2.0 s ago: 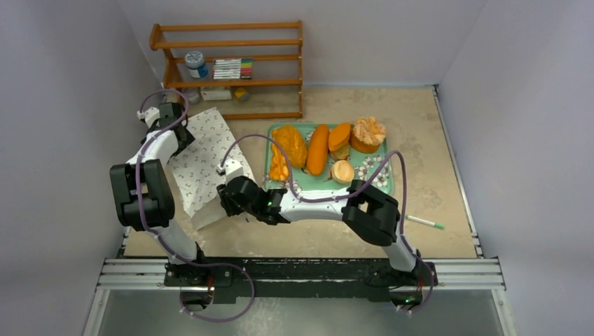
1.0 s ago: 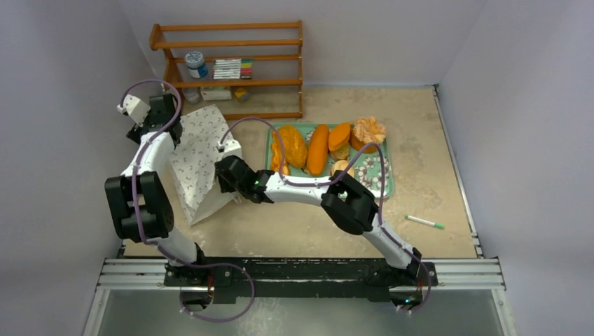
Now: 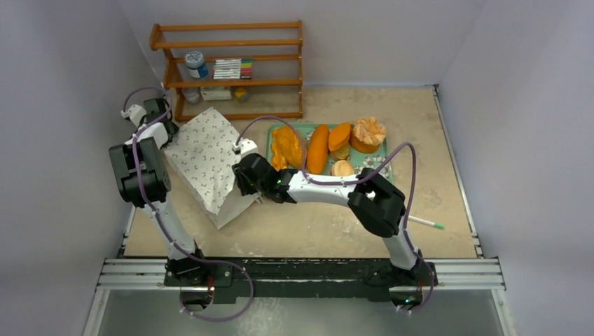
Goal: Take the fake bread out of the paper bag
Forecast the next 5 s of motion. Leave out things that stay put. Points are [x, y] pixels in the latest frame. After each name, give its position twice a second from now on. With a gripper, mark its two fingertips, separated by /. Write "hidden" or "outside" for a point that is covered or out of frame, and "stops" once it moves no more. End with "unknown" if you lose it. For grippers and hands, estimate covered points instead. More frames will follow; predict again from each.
metal tongs: [238, 175] [227, 182] [218, 179] [210, 168] [207, 163] [210, 162] [225, 167] [244, 184] [236, 179] [226, 181] [221, 173]
robot's right gripper: [238, 185]/[247, 180] [225, 194]/[234, 189] [218, 195]/[226, 191] [217, 185]/[225, 181] [213, 184]/[221, 179] [216, 182]/[217, 182] [229, 182]/[229, 182] [247, 193]/[247, 192] [240, 191]/[242, 189] [227, 193]/[234, 188] [221, 182]/[228, 178]

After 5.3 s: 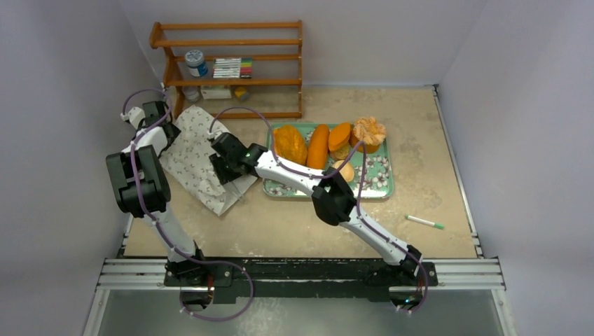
metal tongs: [218, 167] [218, 166] [219, 166] [229, 172] [252, 184] [265, 190] [257, 185] [248, 175] [240, 167] [233, 163] [224, 180]
robot's left gripper: [159, 155]/[173, 138] [167, 150]/[182, 135] [183, 147]/[200, 135] [183, 149]/[201, 136] [175, 148]/[190, 132] [157, 153]/[170, 134] [159, 149]/[173, 127] [149, 145]/[163, 121] [134, 154]/[145, 129] [134, 159]/[146, 137] [147, 152]/[160, 132]
robot's right gripper: [220, 180]/[229, 176] [218, 180]/[227, 175] [219, 177]/[226, 174] [230, 179]/[230, 179] [257, 190]/[257, 190] [275, 196]/[275, 196] [256, 192]/[259, 190] [252, 180]/[255, 178] [242, 173]/[246, 171] [233, 169]/[236, 166] [216, 157]/[219, 154]

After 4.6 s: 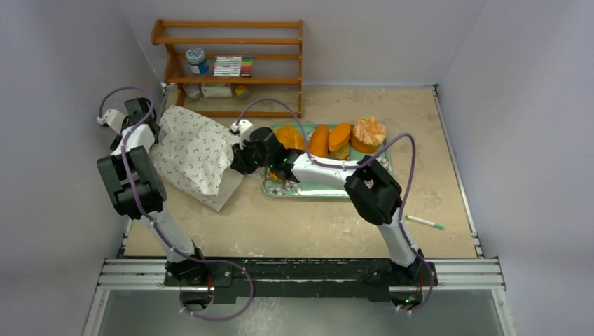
metal tongs: [233, 162] [221, 186] [211, 206] [208, 208] [208, 207] [209, 198] [210, 178] [210, 177] [219, 176] [218, 183] [218, 188]
robot's left gripper: [136, 158]/[148, 137] [149, 154]/[162, 135] [148, 156]/[161, 136] [147, 157]/[160, 136] [148, 159]/[161, 139] stops
robot's right gripper: [231, 166]/[234, 164] [211, 163]/[214, 160] [211, 202]/[218, 194] [221, 219]/[228, 212] [223, 213]/[224, 212] [225, 203]/[225, 203] [223, 183]/[223, 183] [219, 183]/[225, 179] [228, 181]/[237, 176] [220, 191]/[231, 183] [220, 199]/[234, 188]

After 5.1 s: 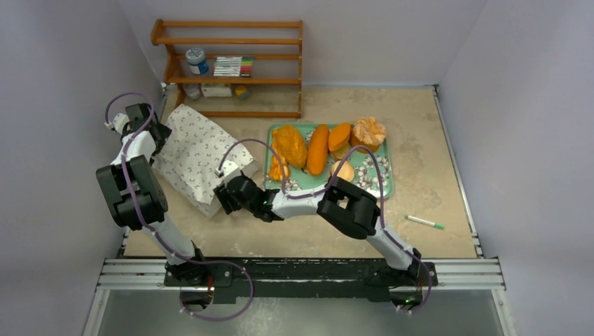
metal tongs: [218, 188] [213, 185] [209, 183] [210, 181] [213, 181] [215, 181] [212, 177] [213, 172] [215, 169] [207, 166] [204, 162]
robot's left gripper: [152, 159]/[165, 138] [152, 159]/[164, 139] [151, 159]/[165, 138] [152, 159]/[167, 140] [153, 160]/[170, 142] [157, 164]/[175, 146] [158, 165]/[175, 147] [158, 165]/[174, 147] [161, 166]/[178, 148] [165, 169]/[180, 151] [166, 167]/[181, 149]
robot's right gripper: [222, 201]/[234, 190] [216, 195]/[223, 189] [213, 196]/[220, 191] [217, 196]/[224, 193] [220, 197]/[227, 193] [226, 198]/[233, 195] [221, 196]/[229, 192] [220, 190]/[229, 186] [224, 187]/[233, 184] [214, 181]/[225, 178] [210, 179]/[213, 178]

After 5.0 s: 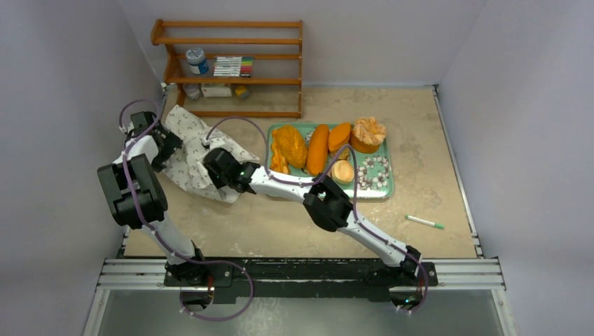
patterned paper bag: [205, 155] [212, 155] [210, 151] [215, 153] stops
metal tongs: [203, 162] [215, 164] [234, 169] [261, 177] [284, 183] [299, 212] [321, 196] [326, 167] [321, 172] [318, 171] [308, 169]
fake croissant: hidden hidden hidden hidden hidden [263, 180] [301, 154] [321, 126] [317, 133] [309, 128] [309, 128]
robot's left gripper: [167, 167]/[182, 149] [176, 167]/[188, 148] [170, 168]/[180, 148] [159, 166]/[169, 146] [154, 161]/[164, 141] [152, 157]/[162, 137] [149, 155]/[159, 134] [144, 135]/[157, 111] [178, 136]/[198, 117] [186, 144]/[207, 128] [187, 145]/[207, 129]
robot's right gripper: [210, 179]/[213, 179] [220, 178]/[221, 178] [240, 183]/[241, 182] [274, 189]/[276, 188] [292, 191]/[293, 190] [310, 222]/[311, 221] [329, 206]/[331, 206] [330, 176]/[332, 176] [320, 184]/[328, 184] [319, 184]/[328, 184] [319, 179]/[326, 179]

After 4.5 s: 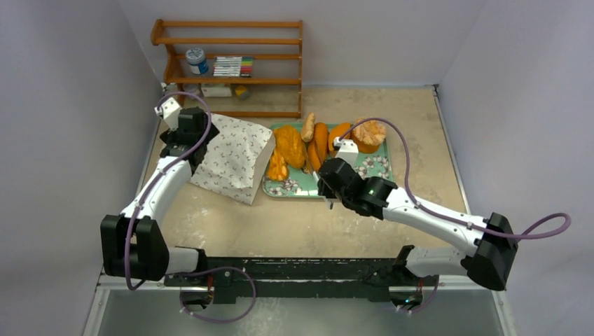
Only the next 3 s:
metal tongs: [318, 171] [308, 169] [297, 168] [254, 157] [230, 153] [209, 151] [212, 153]
robot's left gripper: [186, 144]/[207, 128] [186, 145]/[207, 129] [179, 147]/[200, 130] [155, 152]/[171, 130] [157, 161]/[173, 138] [156, 160]/[172, 137] [150, 121]/[169, 100]
robot's right gripper: [320, 183]/[327, 183] [318, 179]/[325, 179] [299, 175]/[305, 173] [234, 156]/[240, 153] [230, 172]/[237, 168] [221, 162]/[236, 154] [318, 81]/[341, 82]

